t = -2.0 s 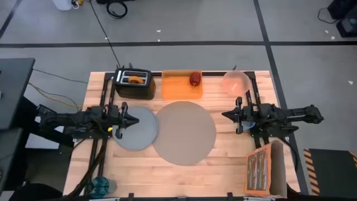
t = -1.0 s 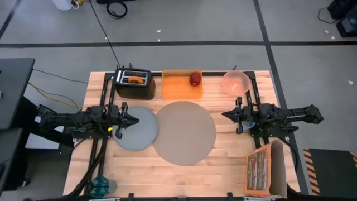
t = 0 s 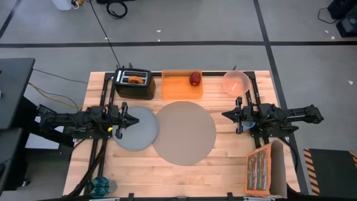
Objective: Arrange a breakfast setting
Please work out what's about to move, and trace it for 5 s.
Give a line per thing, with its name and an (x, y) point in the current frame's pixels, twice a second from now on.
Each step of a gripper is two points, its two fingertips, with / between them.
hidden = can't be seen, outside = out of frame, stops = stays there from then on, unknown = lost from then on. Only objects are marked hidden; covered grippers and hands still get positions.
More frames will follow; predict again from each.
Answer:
robot's left gripper: (140, 120)/(140, 122) (140, 120)/(140, 122) (139, 118)/(138, 120) (137, 116)/(137, 117) (144, 123)/(143, 124) (155, 145)/(155, 145) (155, 147)/(156, 148) (148, 139)/(150, 145) (142, 142)/(144, 149) (142, 144)/(142, 150) (143, 147)/(143, 148)

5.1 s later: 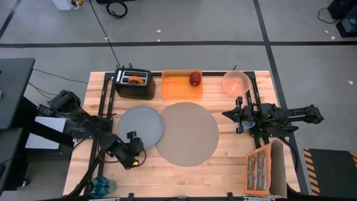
gray-blue round plate: (141, 128) (150, 133) (159, 137) (164, 144) (163, 155) (159, 159) (158, 157) stops
robot's left gripper: (143, 149)/(143, 150) (143, 149)/(143, 149) (150, 153)/(150, 153) (152, 166)/(152, 167) (150, 176)/(150, 177) (147, 182)/(146, 182) (148, 181)/(148, 182) (150, 179)/(149, 183) (161, 164)/(161, 168) (182, 146)/(182, 151) (172, 137)/(172, 141)
robot's right gripper: (222, 113)/(222, 113) (222, 113)/(222, 113) (222, 113)/(222, 113) (222, 113)/(222, 113) (222, 113)/(222, 113) (222, 113)/(222, 113) (222, 113)/(222, 113) (222, 113)/(222, 113) (222, 113)/(222, 113) (222, 113)/(222, 113) (224, 106)/(224, 106)

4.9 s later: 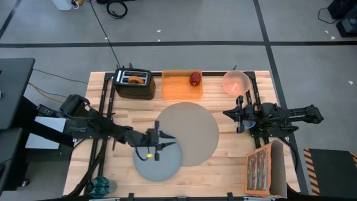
translucent pink bowl: (236, 83) (236, 83) (236, 83) (236, 83) (235, 83) (238, 79) (214, 85) (195, 115) (190, 126) stops
robot's left gripper: (175, 139)/(175, 143) (165, 133)/(165, 137) (165, 135)/(165, 139) (164, 139)/(163, 143) (163, 140)/(163, 144) (163, 143)/(162, 147) (162, 143)/(162, 147) (161, 144)/(161, 149) (160, 148)/(159, 152) stops
robot's right gripper: (222, 112)/(222, 112) (221, 93)/(221, 93) (222, 95)/(226, 92) (222, 90)/(228, 88) (224, 89)/(227, 88) (225, 86)/(226, 85) (208, 97)/(208, 97) (199, 133)/(199, 133) (196, 142)/(196, 142) (194, 143)/(193, 139) (179, 119)/(182, 109)

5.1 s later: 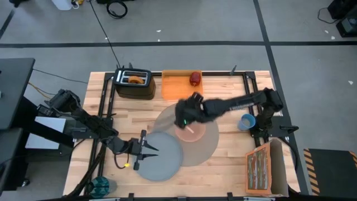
red and yellow apple: (195, 79) (195, 79) (195, 79) (195, 79) (194, 83) (193, 88) (191, 83) (170, 90) (169, 111) (172, 121) (174, 123)
robot's left gripper: (159, 151)/(158, 155) (158, 152)/(157, 156) (158, 152)/(157, 156) (158, 153)/(157, 157) (158, 153)/(157, 158) (158, 153)/(157, 158) (157, 155)/(156, 159) (158, 146)/(158, 150) (167, 135)/(168, 141) (178, 126)/(179, 134) (175, 128)/(176, 135)
robot's right gripper: (178, 111)/(185, 101) (186, 76)/(196, 70) (188, 78)/(198, 75) (189, 79)/(200, 77) (186, 84)/(197, 80) (186, 87)/(195, 82) (184, 82)/(192, 77) (160, 87)/(167, 79) (167, 118)/(169, 105) (170, 128)/(169, 114) (173, 128)/(171, 113)

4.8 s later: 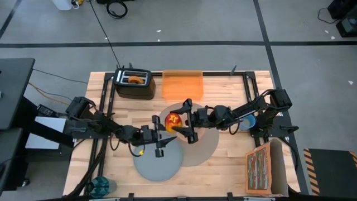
red and yellow apple: (173, 122) (174, 123) (174, 124) (174, 123) (170, 124) (164, 117) (159, 114) (163, 115) stops
robot's left gripper: (176, 129)/(177, 136) (176, 125)/(176, 131) (176, 128)/(176, 129) (175, 129)/(175, 129) (166, 125)/(166, 126) (158, 116)/(158, 116) (152, 113)/(152, 113) (158, 115)/(158, 115) (155, 109)/(155, 110) stops
robot's right gripper: (172, 128)/(170, 113) (173, 127)/(171, 112) (172, 128)/(171, 112) (172, 127)/(172, 108) (178, 125)/(179, 105) (191, 123)/(192, 104) (196, 126)/(194, 110) (192, 127)/(189, 112) (188, 128)/(186, 113) stops

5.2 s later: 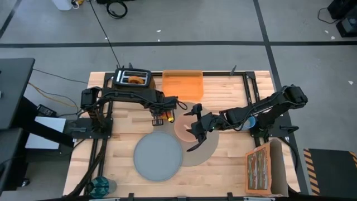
slice of toast: (136, 80) (136, 80) (136, 80) (136, 80) hidden (136, 80) (136, 80) (136, 80) (134, 80) (135, 83) (141, 97)
robot's left gripper: (157, 111)/(157, 111) (159, 108)/(160, 112) (165, 107)/(166, 111) (167, 105)/(167, 109) (146, 81)/(147, 85) (136, 72)/(137, 79) (136, 74)/(136, 80) (135, 78)/(135, 82) (130, 78)/(130, 79) (128, 75)/(129, 76) (139, 103)/(139, 105)

